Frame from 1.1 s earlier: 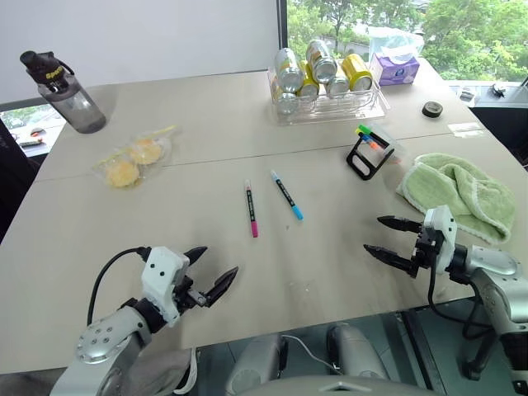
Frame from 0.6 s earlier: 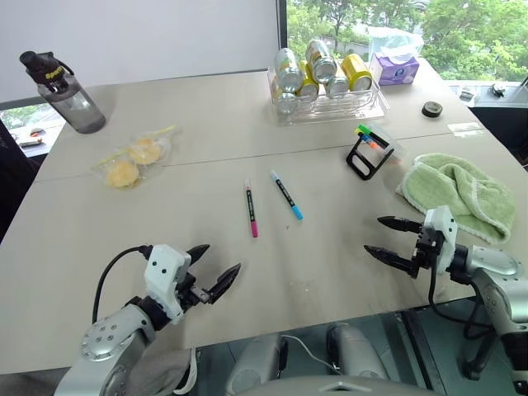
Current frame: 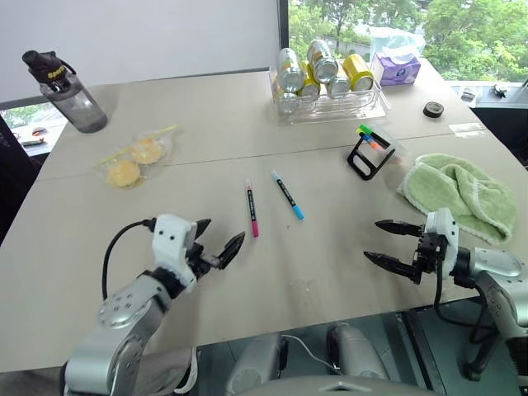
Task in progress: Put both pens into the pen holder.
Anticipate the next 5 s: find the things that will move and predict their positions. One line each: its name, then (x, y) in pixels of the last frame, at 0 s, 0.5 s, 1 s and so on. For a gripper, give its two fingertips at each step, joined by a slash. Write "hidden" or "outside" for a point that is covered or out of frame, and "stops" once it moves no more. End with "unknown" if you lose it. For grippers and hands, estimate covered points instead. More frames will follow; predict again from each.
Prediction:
black pen with pink end: (252, 209) (252, 209) (250, 209) (255, 203) (284, 196) (310, 196) (318, 187) (362, 130) (372, 131) (376, 140) (380, 142)
left gripper: (211, 219)/(245, 232) (223, 211)/(256, 218) (232, 208)/(259, 210) (251, 204)/(257, 206) (282, 197)/(287, 200) (302, 199)/(313, 207) (290, 198)/(319, 218) (270, 169)/(297, 199) (266, 160)/(291, 194) (263, 159)/(290, 189) (261, 160)/(291, 181)
right gripper: (375, 224)/(363, 252) (370, 216)/(358, 247) (370, 211)/(356, 244) (363, 196)/(348, 224) (336, 175)/(319, 187) (311, 170)/(299, 173) (314, 163)/(305, 165) (340, 102)/(334, 110) (344, 103)/(340, 113) (349, 107)/(336, 127) (361, 122)/(339, 154)

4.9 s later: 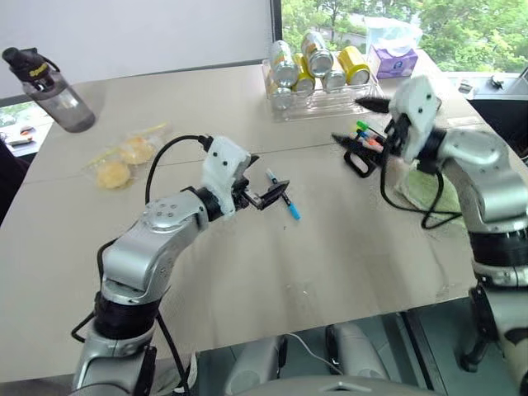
black pen with blue end: (286, 195) (286, 195) (286, 195) hidden hidden (317, 178) (336, 175) (348, 161) (369, 122) (371, 130) (375, 139)
left gripper: (259, 157)/(290, 181) (267, 173)/(298, 182) (271, 180)/(302, 184) (272, 181)/(291, 184) (274, 182)/(280, 183) (318, 170)/(324, 174) (336, 168)/(344, 174) (324, 165)/(340, 178) (291, 152)/(315, 180) (282, 148)/(308, 177) (281, 145)/(307, 174)
right gripper: (355, 101)/(332, 134) (382, 191)/(365, 218) (394, 204)/(374, 230) (394, 198)/(373, 224) (394, 191)/(373, 218) (364, 160)/(345, 170) (337, 152)/(327, 154) (340, 135)/(332, 139) (352, 95)/(343, 104) (350, 105)/(343, 114) (360, 102)/(342, 131)

